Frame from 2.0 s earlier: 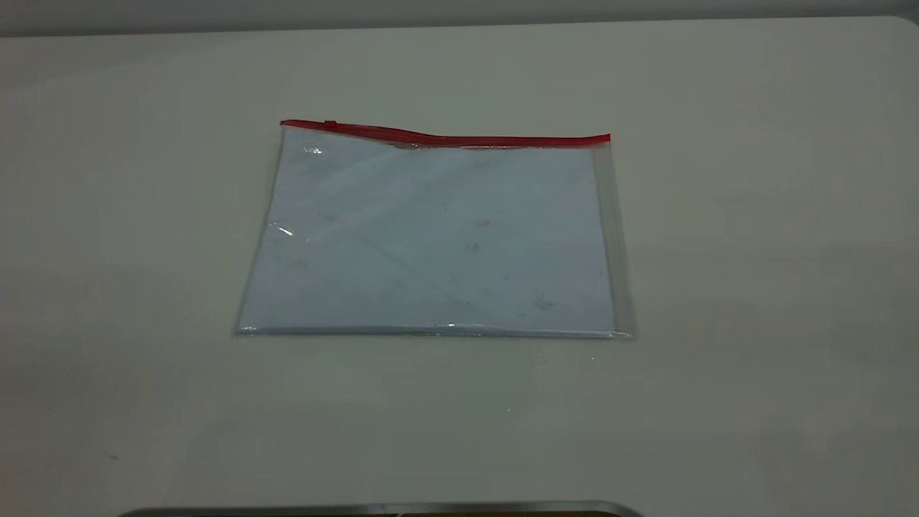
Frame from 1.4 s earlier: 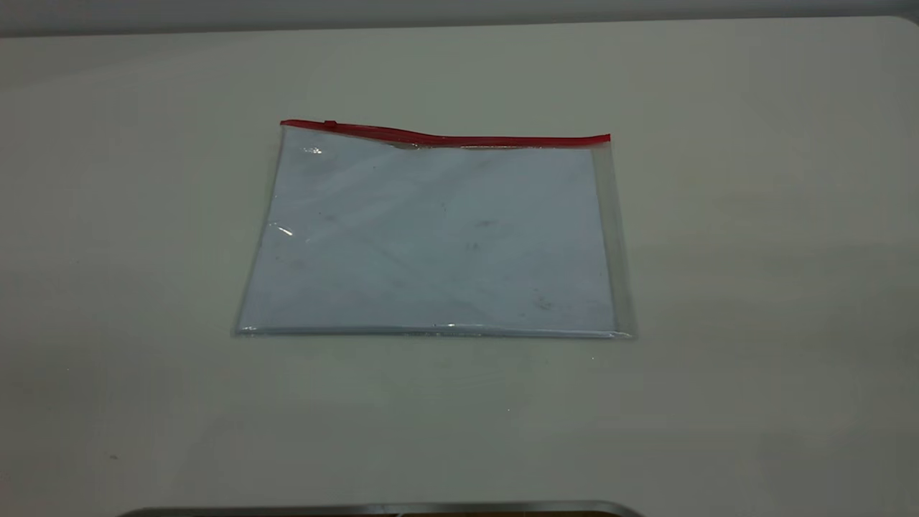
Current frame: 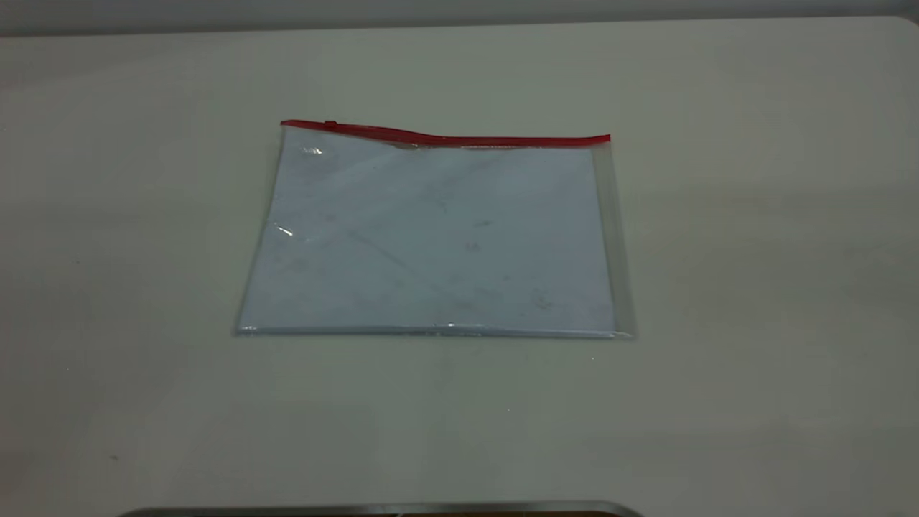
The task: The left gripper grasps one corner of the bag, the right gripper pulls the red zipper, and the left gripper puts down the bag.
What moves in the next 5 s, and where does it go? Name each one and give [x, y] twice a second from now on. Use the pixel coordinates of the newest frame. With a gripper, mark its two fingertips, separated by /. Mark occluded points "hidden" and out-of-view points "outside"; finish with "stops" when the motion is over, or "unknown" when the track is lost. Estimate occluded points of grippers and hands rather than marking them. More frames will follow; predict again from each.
clear plastic bag with red zipper: [437, 234] [437, 234] [437, 234] [437, 234] [438, 235] [437, 231] [445, 218] [450, 198] [452, 190] [463, 195] [465, 197]
robot's left gripper: outside outside [60, 54]/[124, 51] [244, 123]/[286, 116] [309, 156]/[341, 143] [311, 174]/[334, 167] [342, 128]/[344, 128] [358, 79]/[359, 82] [359, 73]/[360, 76] [379, 78]/[380, 81] [379, 78]/[380, 81]
robot's right gripper: outside outside outside [608, 17]/[652, 19] [612, 12]/[657, 13] [614, 13]/[658, 11] [575, 19]/[613, 12] outside [385, 16]/[413, 11] [367, 50]/[398, 44] [382, 46]/[393, 44]

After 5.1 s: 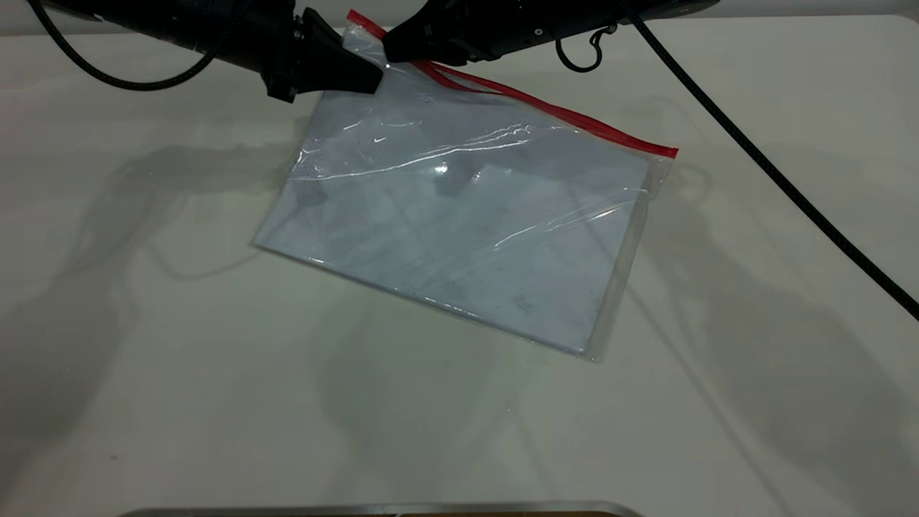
clear plastic bag with red zipper: [465, 197] [468, 195] [420, 175] [406, 167] [395, 163] [380, 152] [359, 117] [352, 93] [392, 144] [451, 226] [467, 242]
robot's left gripper: [379, 78]/[380, 81] [377, 66]/[378, 69] [359, 13]/[360, 15] outside outside outside outside outside outside [426, 64]/[433, 60] outside
robot's right gripper: [383, 46]/[392, 44] [391, 44]/[393, 44] [402, 18]/[403, 18] [412, 13]/[413, 12] [423, 31]/[425, 31] [441, 54]/[443, 52] [470, 82]/[473, 81] [563, 137]/[564, 136] [580, 126]/[590, 120] outside outside

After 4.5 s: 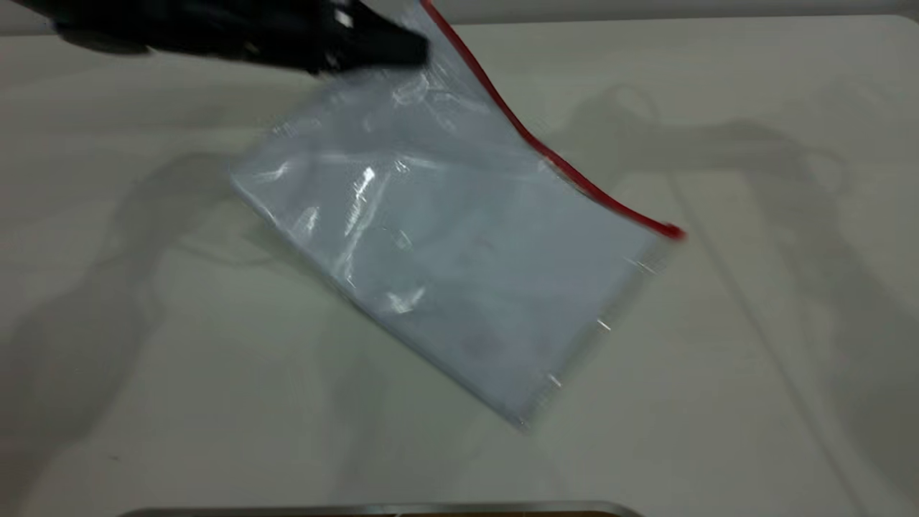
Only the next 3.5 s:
clear plastic bag with red zipper: [451, 225] [466, 241] [481, 257] [496, 272] stops
robot's left gripper: [422, 57]/[428, 54] outside outside stops

